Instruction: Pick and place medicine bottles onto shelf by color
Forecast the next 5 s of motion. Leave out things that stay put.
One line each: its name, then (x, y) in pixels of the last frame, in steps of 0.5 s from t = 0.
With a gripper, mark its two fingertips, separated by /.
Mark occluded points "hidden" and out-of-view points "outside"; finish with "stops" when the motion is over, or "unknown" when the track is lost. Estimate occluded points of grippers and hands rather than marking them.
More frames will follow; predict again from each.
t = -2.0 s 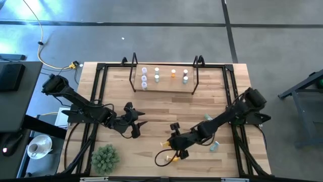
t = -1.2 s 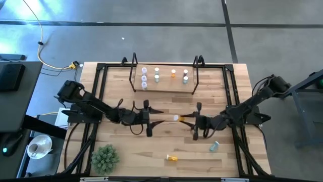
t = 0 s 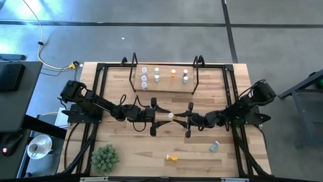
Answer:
orange pill bottle with white cap: (173, 117) (171, 118) (170, 118) (170, 118) (168, 117) (166, 116) (164, 115) stops
robot's left gripper: (171, 113)/(171, 121) (171, 112)/(171, 120) (171, 115)/(171, 120) (171, 116)/(171, 120) (170, 113)/(170, 118) stops
robot's right gripper: (173, 119)/(173, 116) (171, 121)/(171, 118) (170, 121)/(170, 118) (170, 121)/(171, 117) (172, 120)/(173, 112) (177, 110)/(178, 103) (176, 118)/(175, 110) (167, 120)/(168, 112) (166, 118)/(166, 111) stops

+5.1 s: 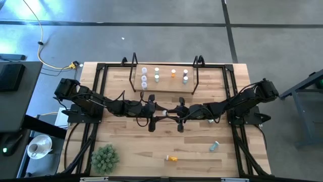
orange pill bottle with white cap: (165, 114) (166, 113) (172, 105) (180, 95) (179, 94) (175, 91) (170, 87) (167, 84) stops
robot's left gripper: (168, 110)/(168, 117) (167, 109)/(168, 117) (162, 108)/(162, 117) (161, 111)/(161, 120) (161, 111)/(161, 120) (161, 111)/(160, 120) (157, 110)/(157, 119) (154, 106)/(153, 115) stops
robot's right gripper: (166, 116)/(166, 113) (166, 116)/(167, 113) (172, 109)/(172, 106) (178, 98)/(180, 95) (177, 97)/(179, 95) (170, 95)/(172, 94) (166, 90)/(168, 88) (165, 86)/(167, 85) (167, 85)/(169, 84) stops

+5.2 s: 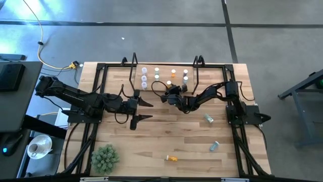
orange pill bottle with white cap: (169, 84) (169, 84) (169, 84) (169, 84) (169, 84) (169, 86) (169, 86) (169, 85) (169, 85) (165, 104) (164, 108)
robot's left gripper: (154, 107)/(153, 116) (154, 107)/(153, 116) (153, 107)/(153, 116) (150, 110)/(150, 119) stops
robot's right gripper: (166, 87)/(170, 84) (165, 85)/(170, 82) (163, 83)/(168, 79) (167, 78)/(171, 74) (168, 78)/(171, 74) (168, 89)/(169, 84) (167, 89)/(167, 83) (168, 86)/(169, 81) (168, 86)/(169, 81) (168, 87)/(169, 82) (169, 102)/(169, 97)

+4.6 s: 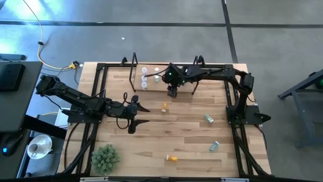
robot's right gripper: (167, 89)/(169, 84) (169, 105)/(168, 100) (166, 112)/(163, 108) (165, 114)/(162, 109) (165, 114)/(161, 110) (167, 114)/(163, 110) (167, 113)/(163, 109) (166, 112)/(164, 110) (166, 112)/(164, 109) (165, 108)/(163, 105) (168, 99)/(168, 96)

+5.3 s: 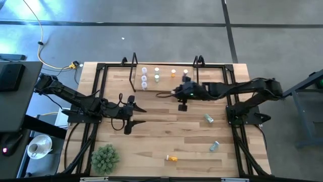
orange pill bottle with white cap: (175, 93) (175, 88) (172, 84) (170, 85) (172, 83) stops
robot's right gripper: (172, 95)/(173, 92) (172, 89)/(174, 86) (170, 84)/(172, 82) (168, 85)/(170, 84) (170, 83)/(173, 82) (171, 80)/(173, 79) (171, 80)/(174, 80) (171, 81)/(175, 80) (170, 80)/(174, 79) (170, 79)/(174, 77) (170, 78)/(174, 76)

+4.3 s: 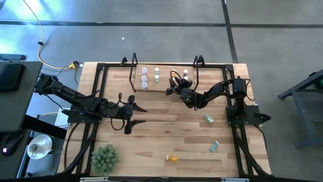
robot's right gripper: (170, 79)/(174, 77) (169, 79)/(174, 77) (174, 75)/(179, 72) (175, 75)/(178, 70) (176, 89)/(177, 84) (174, 94)/(174, 90) (174, 88)/(174, 87) (174, 85)/(174, 85) (174, 83)/(174, 83) (173, 81)/(173, 81) (173, 87)/(173, 87)

